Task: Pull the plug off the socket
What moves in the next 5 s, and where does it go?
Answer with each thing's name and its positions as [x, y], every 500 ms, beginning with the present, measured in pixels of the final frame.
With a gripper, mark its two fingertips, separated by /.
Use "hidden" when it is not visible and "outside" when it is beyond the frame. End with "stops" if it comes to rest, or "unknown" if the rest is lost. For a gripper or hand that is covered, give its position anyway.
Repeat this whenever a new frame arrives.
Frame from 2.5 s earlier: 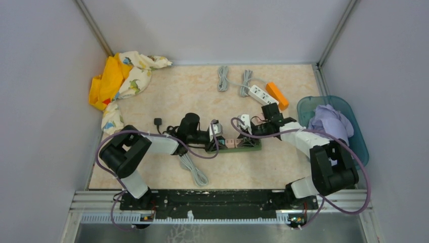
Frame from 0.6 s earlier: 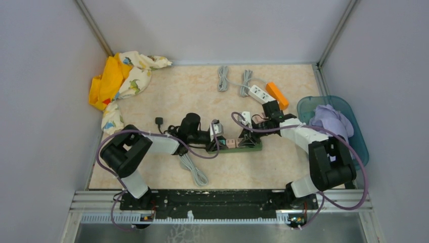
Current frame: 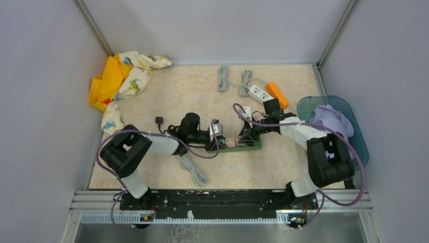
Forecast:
pink plug: [239, 141] [238, 142] [245, 128] [249, 120] [254, 114] [256, 116] [259, 118] [251, 128] [249, 131] [249, 131] hidden
robot's left gripper: [227, 142]/[228, 147] [227, 143]/[227, 148] [227, 143]/[227, 148] [225, 143]/[226, 148] [225, 143]/[226, 148] [225, 143]/[226, 148] [225, 143]/[226, 148] [225, 143]/[226, 148] [224, 141]/[226, 151] [221, 137]/[224, 152] [212, 141]/[216, 157]
robot's right gripper: [238, 141]/[238, 137] [236, 144]/[236, 139] [243, 130]/[243, 126] [249, 118]/[251, 114] [252, 113]/[255, 110] [256, 110]/[259, 108] [258, 112]/[262, 110] [257, 114]/[263, 110] [253, 116]/[259, 111] [246, 122]/[251, 115] [229, 150]/[228, 134]

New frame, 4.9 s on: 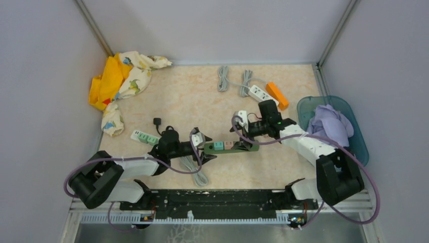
green power strip: [231, 147] [231, 147] [232, 146] [233, 147] [233, 147] [233, 147] [234, 148] [235, 148] [237, 148] [238, 150] [240, 149]
robot's left gripper: [213, 140]/[217, 156] [212, 142]/[216, 156] [217, 140]/[220, 153] [218, 143]/[221, 155] [220, 145]/[221, 149] [220, 145]/[221, 149] [221, 145]/[222, 150] [221, 145]/[222, 150] [222, 144]/[223, 148] stops
robot's right gripper: [231, 147]/[230, 131] [227, 151]/[226, 143] [228, 148]/[227, 143] [228, 149]/[228, 144] [228, 149]/[227, 144] [228, 148]/[228, 143] [229, 149]/[228, 144] [231, 149]/[230, 144] [231, 146]/[231, 141] [231, 148]/[230, 144] [234, 150]/[233, 145]

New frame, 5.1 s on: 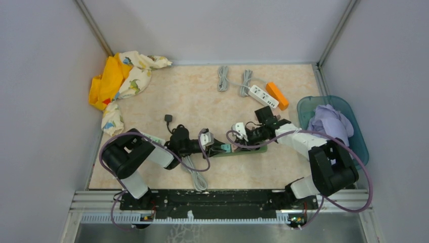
pink plug: [235, 147] [235, 146] [235, 144] [235, 144] [235, 138] [255, 117] [255, 121] hidden hidden hidden hidden
robot's left gripper: [225, 145]/[225, 149] [224, 143]/[225, 148] [225, 143]/[225, 148] [225, 144]/[226, 148] [225, 144]/[225, 148] [224, 144]/[225, 148] [224, 144]/[225, 148] [221, 137]/[225, 151] [204, 134]/[212, 152] [202, 138]/[210, 155] [214, 143]/[218, 161]
robot's right gripper: [234, 150]/[233, 146] [232, 146]/[232, 141] [231, 147]/[231, 142] [232, 149]/[231, 144] [234, 140]/[234, 135] [252, 114]/[255, 111] [253, 119]/[261, 112] [242, 127]/[246, 117] [228, 150]/[226, 133] [224, 153]/[223, 144] [225, 150]/[224, 146]

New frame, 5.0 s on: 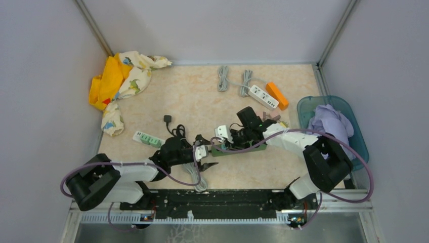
robot's left gripper: [214, 143]/[218, 162] [215, 145]/[219, 164] [215, 151]/[219, 168] [219, 148]/[223, 161] [221, 151]/[223, 160] stops

